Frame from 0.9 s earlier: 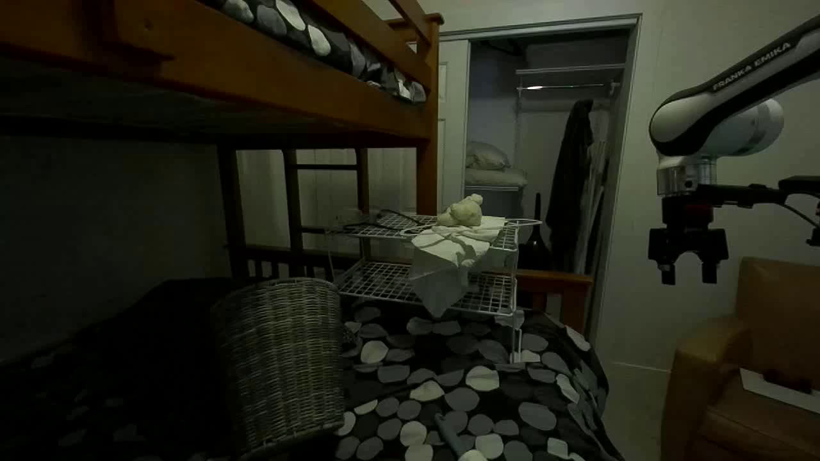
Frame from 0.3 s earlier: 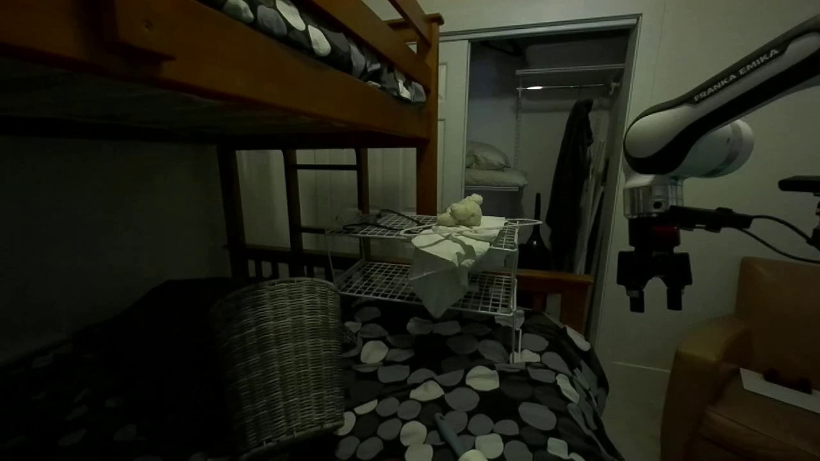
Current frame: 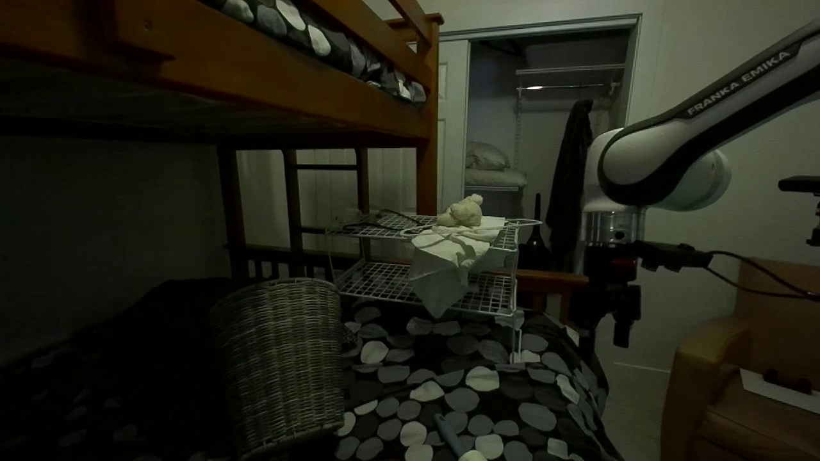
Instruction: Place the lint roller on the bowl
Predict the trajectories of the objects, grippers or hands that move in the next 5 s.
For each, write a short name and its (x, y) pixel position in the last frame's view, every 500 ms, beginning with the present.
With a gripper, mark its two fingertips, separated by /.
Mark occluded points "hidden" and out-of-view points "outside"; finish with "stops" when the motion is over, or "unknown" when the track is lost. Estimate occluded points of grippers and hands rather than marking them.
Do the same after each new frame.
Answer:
lint roller with blue-grey handle: (466, 453) (466, 453) (466, 453) (466, 453) (465, 448) (429, 395) (392, 379) (373, 379) (388, 410) (377, 431) (353, 437)
gripper: (620, 346)/(588, 353) (534, 405)/(498, 420) outside outside outside (457, 401)/(434, 398) (411, 390)/(386, 382) (395, 385)/(370, 375) (424, 418)/(397, 414) outside (381, 458)/outside

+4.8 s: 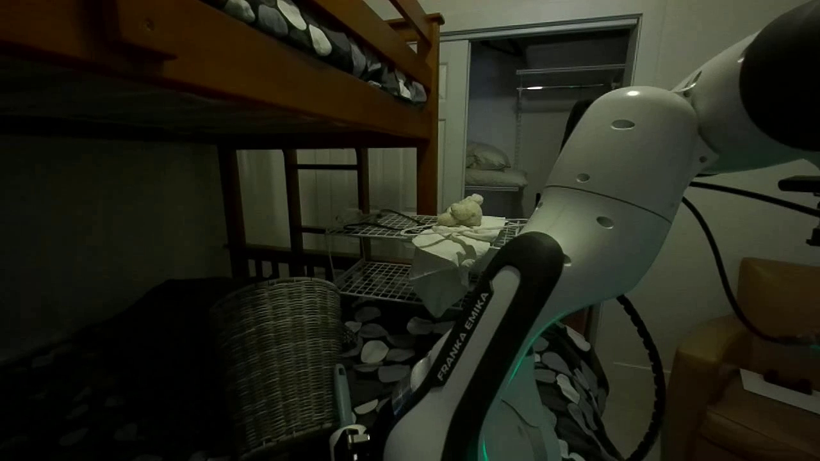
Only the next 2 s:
lint roller with blue-grey handle: (348, 433) (359, 443) (370, 453) (389, 446) (395, 443)
gripper: outside outside outside outside (392, 403)/(346, 408)

